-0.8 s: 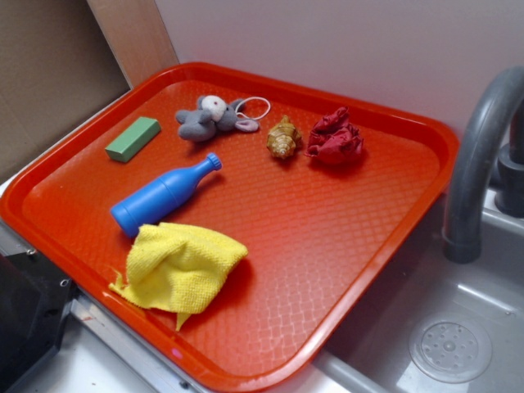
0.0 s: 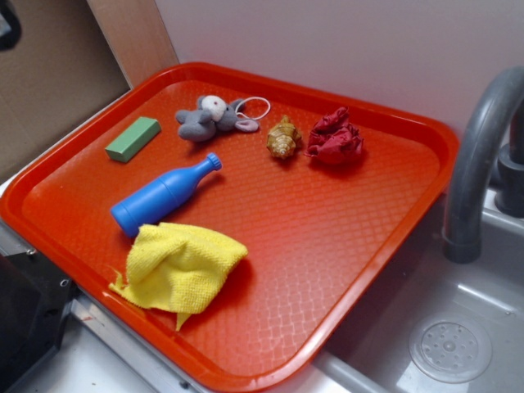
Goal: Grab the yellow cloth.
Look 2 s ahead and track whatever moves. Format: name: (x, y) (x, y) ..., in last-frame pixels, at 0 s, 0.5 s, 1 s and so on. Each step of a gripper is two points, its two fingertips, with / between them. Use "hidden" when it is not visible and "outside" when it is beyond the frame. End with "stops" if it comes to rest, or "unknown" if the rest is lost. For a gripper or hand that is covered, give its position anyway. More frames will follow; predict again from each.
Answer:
black robot gripper: outside (39, 108)/(106, 64) (109, 178)/(168, 148) (163, 239)/(199, 220) (177, 255)/(193, 239)

